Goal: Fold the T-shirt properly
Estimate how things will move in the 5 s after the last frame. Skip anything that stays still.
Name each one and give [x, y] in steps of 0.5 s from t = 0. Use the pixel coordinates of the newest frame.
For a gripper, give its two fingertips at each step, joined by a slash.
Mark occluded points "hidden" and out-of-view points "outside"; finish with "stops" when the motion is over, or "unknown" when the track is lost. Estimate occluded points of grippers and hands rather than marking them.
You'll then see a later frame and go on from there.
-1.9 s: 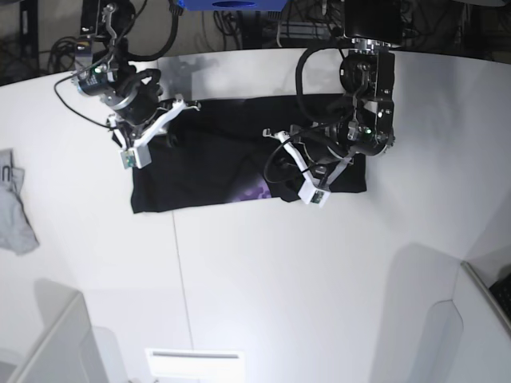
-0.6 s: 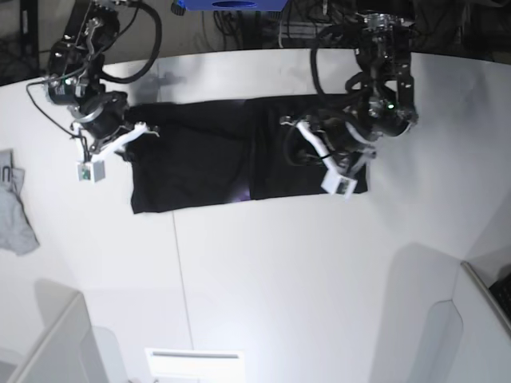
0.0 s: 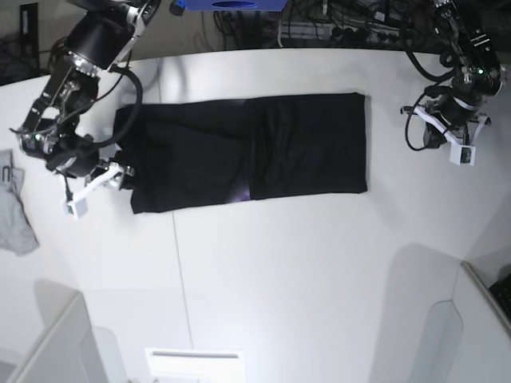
black T-shirt: [248, 152] [248, 152] [246, 152] [243, 153] [238, 155] [236, 156] [251, 156] [256, 156] [247, 156] [247, 152] [250, 150]
robot's left gripper: [423, 149]/[423, 149] [400, 129]/[400, 129] [369, 151]/[369, 151] [357, 174]/[356, 174] [356, 181]/[355, 181] [355, 177]/[355, 177] [339, 174]/[339, 174] [324, 174]/[324, 174] [298, 170]/[297, 170] [295, 166]/[295, 166] [307, 160]/[307, 160]
robot's right gripper: [132, 191]/[109, 183] [143, 178]/[123, 171] [156, 173]/[136, 168] [155, 164]/[152, 164] [139, 170]/[137, 169] [173, 181]/[170, 181] [199, 180]/[196, 180] [211, 183]/[209, 183] [218, 186]/[216, 186] [250, 180]/[248, 180] [260, 163]/[258, 163]

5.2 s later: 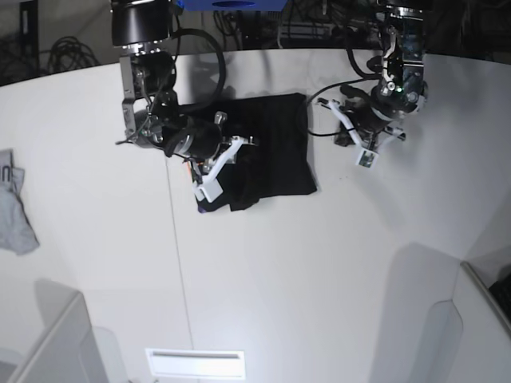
black T-shirt: [251, 149] [255, 149] [258, 148] [262, 146] [265, 145] stops
robot's left gripper: [335, 145]/[335, 145] [404, 119]/[404, 119] [405, 122]/[405, 122] [405, 122]/[405, 122] [415, 130]/[415, 130] [433, 121]/[433, 121] [433, 119]/[433, 119] [419, 121]/[419, 121] [374, 141]/[339, 128] [324, 150]/[291, 142] [306, 144]/[296, 144]
robot's right gripper: [259, 164]/[256, 163] [271, 162]/[254, 160] [302, 155]/[283, 155] [329, 152]/[309, 155] [378, 143]/[357, 157] [280, 186]/[279, 186] [322, 168]/[322, 168] [344, 188]/[344, 188] [224, 202]/[224, 202] [196, 193]/[196, 193] [196, 190]/[195, 189]

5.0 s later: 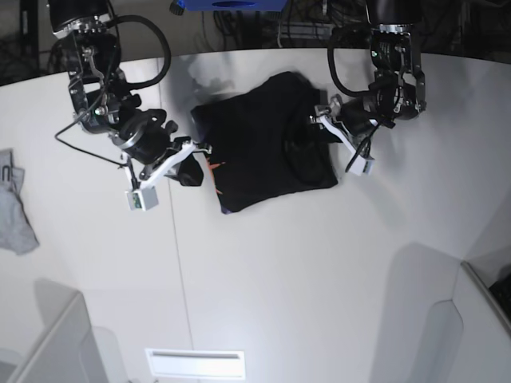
black T-shirt: [266, 142] [268, 133] [257, 122] [241, 109] [244, 115] [238, 127] [238, 128] [240, 133] stops
robot's left gripper: [308, 146]/[295, 145] [306, 145]/[301, 141] [286, 147]/[283, 142] [256, 139]/[256, 133] [253, 154]/[255, 148] [237, 162]/[239, 156] [235, 167]/[238, 157] [234, 202]/[244, 164] [238, 226]/[244, 186] [275, 276]/[266, 256] [355, 128]/[355, 128]
robot's right gripper: [196, 190]/[195, 190] [151, 170]/[151, 170] [126, 136]/[126, 136] [131, 117]/[131, 117] [144, 114]/[143, 114] [143, 104]/[143, 104] [144, 103]/[144, 103] [145, 103]/[144, 102] [155, 101]/[155, 101] [136, 110]/[135, 110] [117, 61]/[117, 61]

